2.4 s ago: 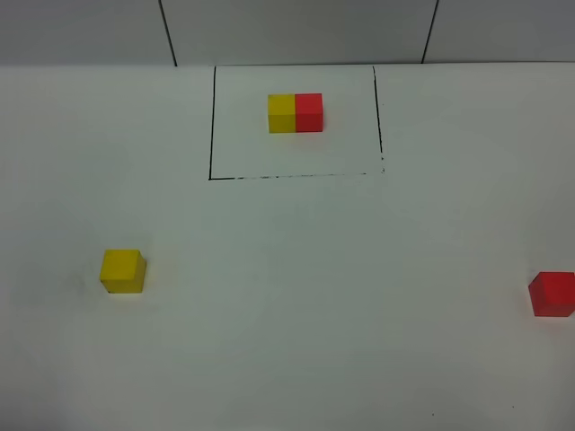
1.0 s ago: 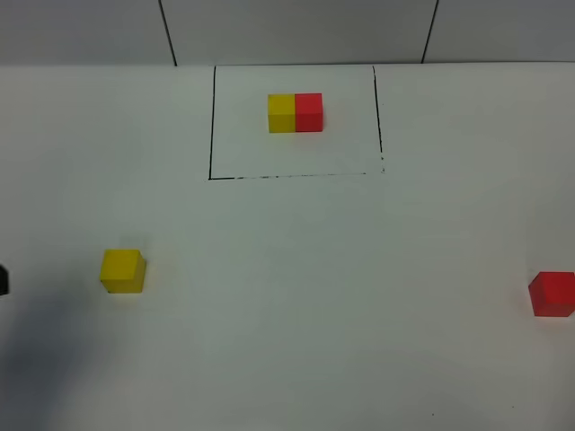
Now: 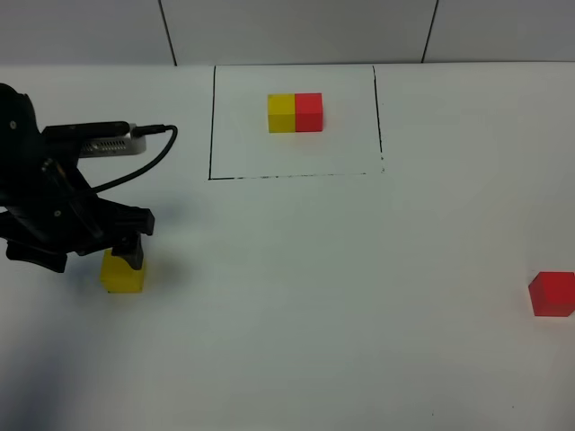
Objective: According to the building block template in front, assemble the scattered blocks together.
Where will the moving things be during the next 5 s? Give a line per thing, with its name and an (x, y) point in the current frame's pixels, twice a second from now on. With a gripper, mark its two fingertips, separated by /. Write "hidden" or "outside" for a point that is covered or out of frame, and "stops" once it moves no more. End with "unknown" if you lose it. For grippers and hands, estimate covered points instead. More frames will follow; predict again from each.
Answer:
yellow block: (123, 271) (123, 271) (123, 271) (136, 265) (198, 233) (269, 215) (306, 218) (309, 223) stops
left gripper: (61, 271)/(137, 268) (70, 272)/(144, 269) (89, 285)/(158, 282) (114, 277)/(166, 277) (184, 234)/(223, 249) (262, 209)/(279, 237) (301, 210)/(304, 243) (302, 214)/(302, 247) (303, 209)/(304, 247) (304, 204)/(305, 244) (306, 172)/(310, 207)

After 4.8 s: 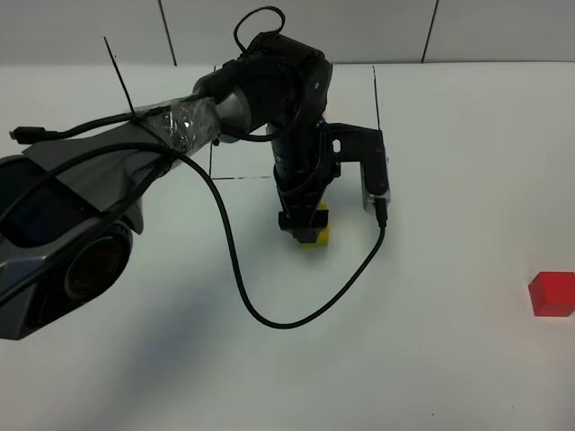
left gripper: (304, 200)/(305, 241) (284, 142)/(293, 172) (158, 104)/(194, 125) (25, 141)/(99, 161) outside outside outside outside outside outside outside

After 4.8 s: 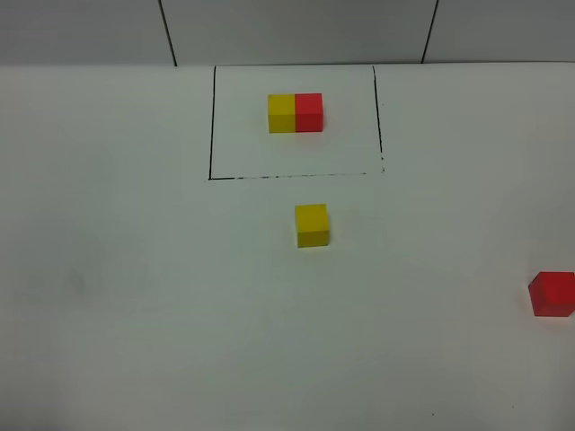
red block: (553, 294) (553, 294) (553, 294) (553, 294) (553, 294) (553, 294) (553, 294) (553, 294) (549, 284) (537, 261) (462, 223)
right gripper: outside outside outside outside (526, 298)/(573, 296) (521, 301)/(573, 299) (518, 305)/(573, 302) (518, 308)/(573, 305) (514, 297)/(569, 293) (504, 265)/(554, 259) (457, 250)/(474, 221)

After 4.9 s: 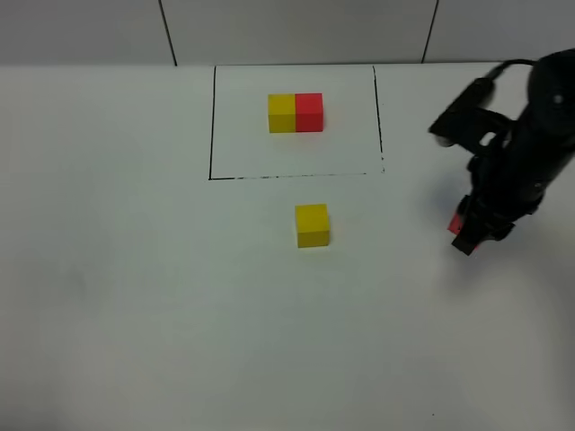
red block: (472, 224) (409, 215) (374, 209) (363, 218) (354, 223) (351, 224) (348, 224) stops
right gripper: (464, 251)/(485, 223) (422, 249)/(418, 214) (391, 236)/(385, 203) (379, 243)/(373, 209) (370, 248)/(365, 214) (365, 251)/(361, 216) (361, 252)/(358, 217) (358, 254)/(355, 217) (357, 251)/(355, 215) (348, 234)/(359, 202) (486, 185)/(519, 170)

